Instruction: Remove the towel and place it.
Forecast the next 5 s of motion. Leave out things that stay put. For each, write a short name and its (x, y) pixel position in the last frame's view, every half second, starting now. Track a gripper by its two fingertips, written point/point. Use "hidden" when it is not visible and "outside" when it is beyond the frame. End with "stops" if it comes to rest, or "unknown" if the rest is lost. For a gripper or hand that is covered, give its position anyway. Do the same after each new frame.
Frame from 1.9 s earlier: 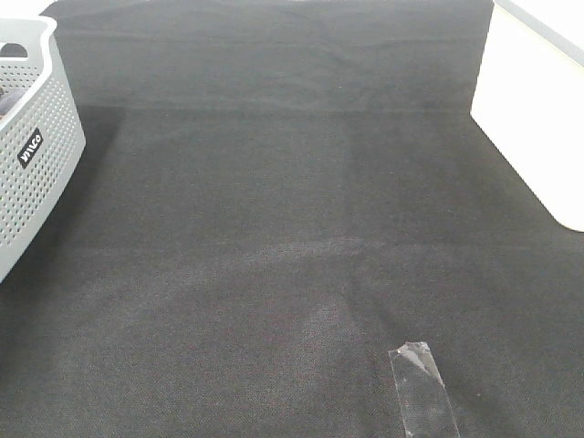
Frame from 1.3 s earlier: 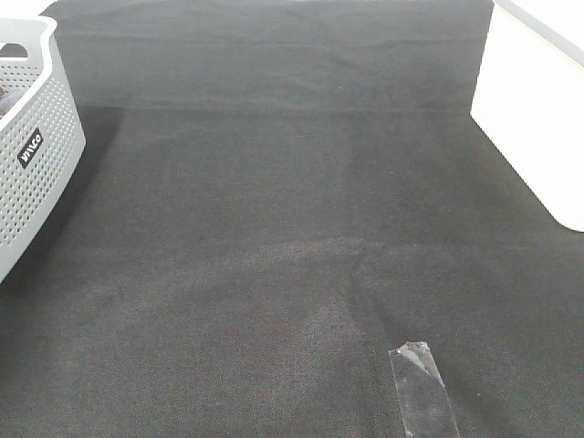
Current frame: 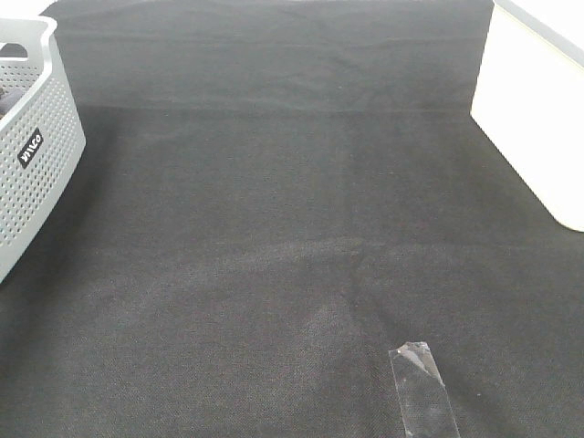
brown towel: hidden (6, 94) (10, 80) (93, 68) (146, 96) (146, 90) (151, 99) (159, 107) (189, 100) (191, 108) (251, 117)
right gripper: outside outside (540, 144)/(493, 193) (416, 64)/(391, 111) (297, 64)/(279, 106) (228, 81)/(207, 125) (214, 114)/(206, 141) (209, 142)/(213, 153) (264, 102)/(273, 114) (294, 80)/(305, 93) outside

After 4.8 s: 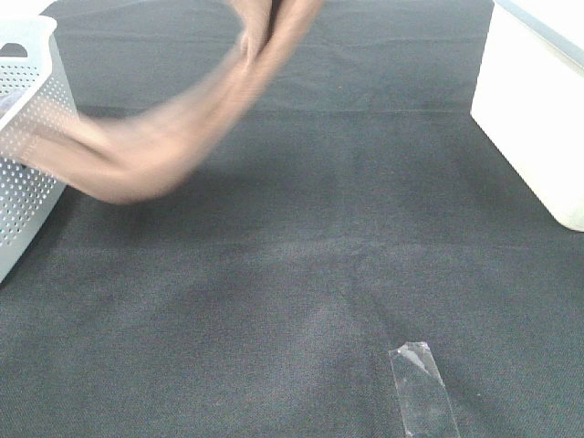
brown towel: (173, 123) (274, 93) (273, 76) (267, 66) (266, 60) (260, 68) (274, 81) (274, 83) (274, 85) (273, 101) (270, 171)

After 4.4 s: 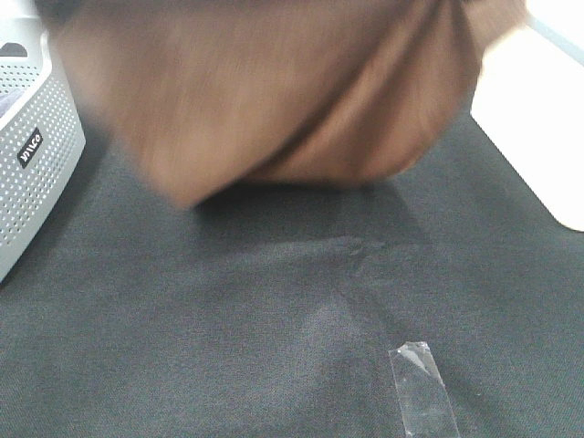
brown towel: (274, 87) (271, 157) (268, 227) (265, 293) (269, 308) (268, 311) (263, 312) stops
right gripper: outside outside outside (492, 328)/(504, 345) (472, 373)/(483, 387) (474, 406)/(485, 420) outside outside outside outside outside

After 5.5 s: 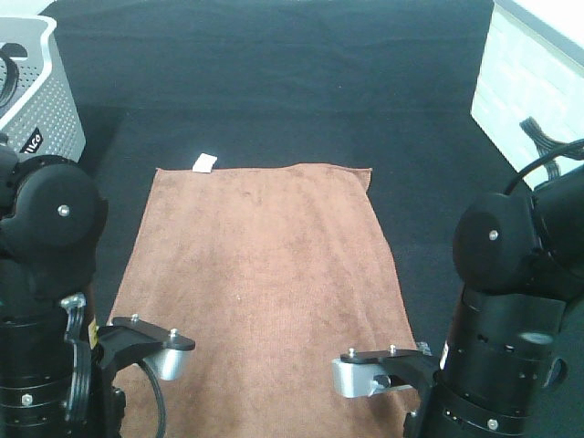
left gripper: outside outside (139, 402)/(157, 402) (102, 233)/(145, 236) (83, 160)/(149, 165) (109, 174)/(167, 175) (117, 193)/(171, 189) (132, 195)/(180, 191) (151, 192)/(192, 189) (175, 193)/(186, 193) (181, 180)/(187, 179)
right gripper: outside outside (427, 307)/(502, 297) (450, 185)/(516, 192) (436, 139)/(494, 152) (389, 161)/(439, 169) (355, 175)/(401, 180) (342, 177)/(380, 179) (335, 177)/(364, 176) (343, 179)/(349, 177) (351, 167)/(355, 165)

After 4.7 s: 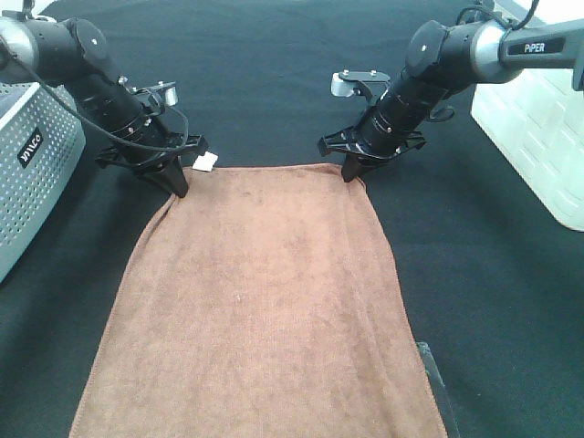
brown towel: (261, 315) (265, 307) (266, 285) (267, 272) (267, 277) (267, 284) (267, 286) (267, 288) stops
left gripper: (179, 195)/(184, 194) (184, 164)/(189, 163) (187, 109)/(193, 108) (189, 90)/(195, 86) (198, 94)/(204, 91) (201, 109)/(206, 106) (202, 117)/(207, 113) (203, 116)/(209, 112) stops
right gripper: (346, 180)/(350, 178) (354, 154)/(359, 153) (351, 104)/(357, 102) (352, 73)/(358, 75) (354, 88)/(359, 91) (353, 104)/(359, 107) (353, 105)/(359, 108) (355, 108)/(360, 113) (357, 112)/(362, 117) (358, 117)/(364, 124) (361, 120)/(368, 126)

